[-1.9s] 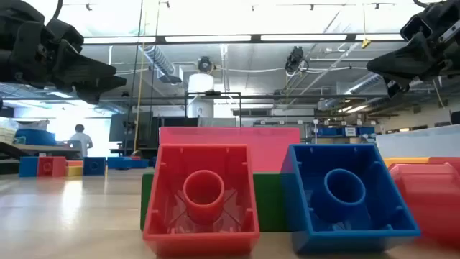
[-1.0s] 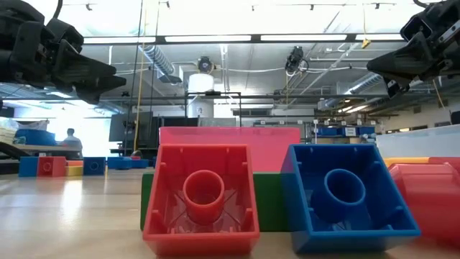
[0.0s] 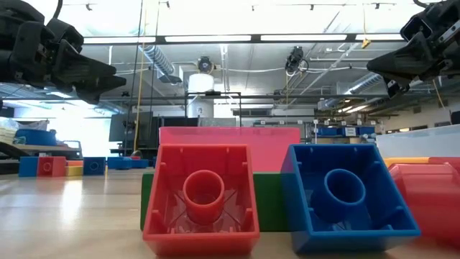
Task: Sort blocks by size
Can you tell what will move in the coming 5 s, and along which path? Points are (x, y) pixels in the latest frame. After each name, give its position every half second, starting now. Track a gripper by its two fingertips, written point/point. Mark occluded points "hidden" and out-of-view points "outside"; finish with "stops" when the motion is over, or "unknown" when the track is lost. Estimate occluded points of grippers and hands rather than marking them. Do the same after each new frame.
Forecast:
small blue block: (122, 164) (122, 164) (122, 164) (122, 164) (122, 164) (122, 164) (122, 164) (122, 164) (122, 164) (122, 164) (130, 159)
robot's left gripper: (125, 82)/(115, 72) (125, 83)/(115, 72) (125, 80)/(115, 69) (129, 67)/(125, 53) (127, 68)/(137, 61) (105, 99)/(122, 100) (100, 128)/(118, 131) (107, 151)/(124, 154) (116, 162)/(132, 164) (115, 167)/(130, 170) (118, 166)/(128, 168)

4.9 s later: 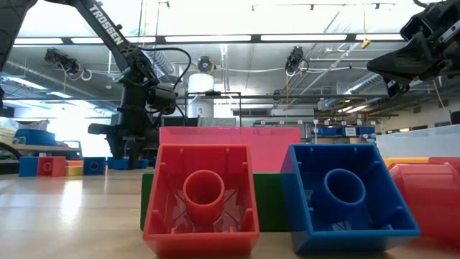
small blue block: (122, 164) (159, 137) (200, 117) (226, 112) hidden hidden hidden hidden hidden hidden hidden
robot's left gripper: (118, 168)/(128, 169) (141, 148)/(152, 148) (205, 109)/(213, 106) (233, 133)/(240, 131) (230, 154)/(238, 153) (230, 153)/(240, 152) (230, 136)/(239, 133) (228, 107)/(237, 103) (224, 84)/(231, 77) (169, 87)/(178, 79) (115, 118)/(120, 114)

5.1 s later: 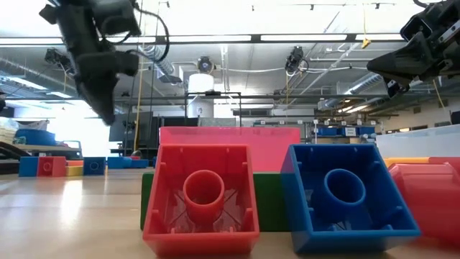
blue square block: (94, 166) (94, 166) (94, 166) (102, 163) (110, 160) (127, 149) (180, 110) (234, 118) hidden hidden hidden
long flat yellow block: (84, 170) (84, 170) (84, 170) (91, 170) (98, 170) (104, 170) stops
robot's left gripper: (108, 126)/(110, 124) (98, 147)/(96, 146) (102, 158)/(100, 159) (105, 168)/(102, 170) (114, 167)/(112, 168) (127, 149)/(126, 149) (182, 103)/(184, 102) (238, 119)/(243, 118) (249, 132)/(255, 131) stops

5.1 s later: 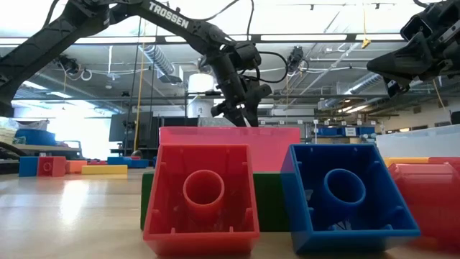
robot's left gripper: (246, 132)/(255, 130) (246, 119)/(255, 119) (229, 110)/(238, 107) (177, 91)/(183, 83) (159, 80)/(162, 69) stops
robot's right gripper: (367, 68)/(366, 69) (363, 67)/(363, 68) (355, 58)/(354, 59) (320, 32)/(320, 33) (310, 86)/(313, 87) (325, 125)/(331, 124) (329, 153)/(336, 151) (335, 173)/(338, 172) (326, 126)/(330, 127) (378, 64)/(386, 68) (417, 86)/(427, 88)

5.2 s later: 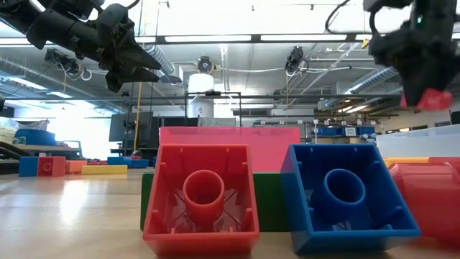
long red block: (427, 100) (441, 128) hidden hidden hidden hidden hidden hidden hidden hidden hidden
robot's left gripper: (159, 80)/(161, 68) (159, 80)/(161, 68) (159, 79)/(161, 68) (153, 65)/(154, 56) (152, 62)/(153, 54) (148, 67)/(148, 60) (139, 77)/(138, 70) stops
robot's right gripper: (414, 110)/(425, 112) (429, 147)/(446, 149) (428, 149)/(447, 151) (406, 106)/(421, 109) (333, 23)/(343, 37) (326, 2)/(326, 14) outside/(429, 108) (413, 118)/(376, 145) (411, 163)/(383, 167) (409, 158)/(384, 165) (391, 154)/(370, 164)

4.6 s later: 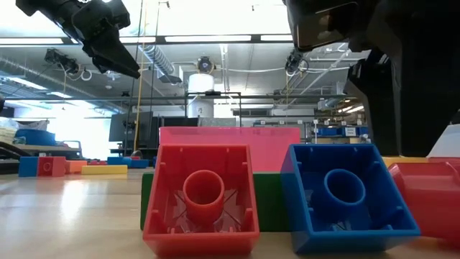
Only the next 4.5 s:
long orange-yellow block: (407, 168) hidden hidden hidden hidden (438, 101) hidden hidden hidden hidden
robot's left gripper: (139, 77)/(139, 70) (139, 77)/(139, 70) (139, 77)/(139, 70) (139, 77)/(138, 70) (137, 82)/(138, 74) (136, 85)/(136, 78) (141, 75)/(145, 69) (95, 69)/(108, 61) (75, 107)/(93, 101) outside/(25, 154)
robot's right gripper: (407, 158)/(383, 165) (389, 152)/(366, 163) (383, 192)/(355, 192) (380, 197)/(362, 195) (363, 63)/(369, 67) (438, 124)/(452, 126) (450, 126)/outside (444, 114)/outside (437, 64)/(447, 78) (420, 43)/(425, 56)

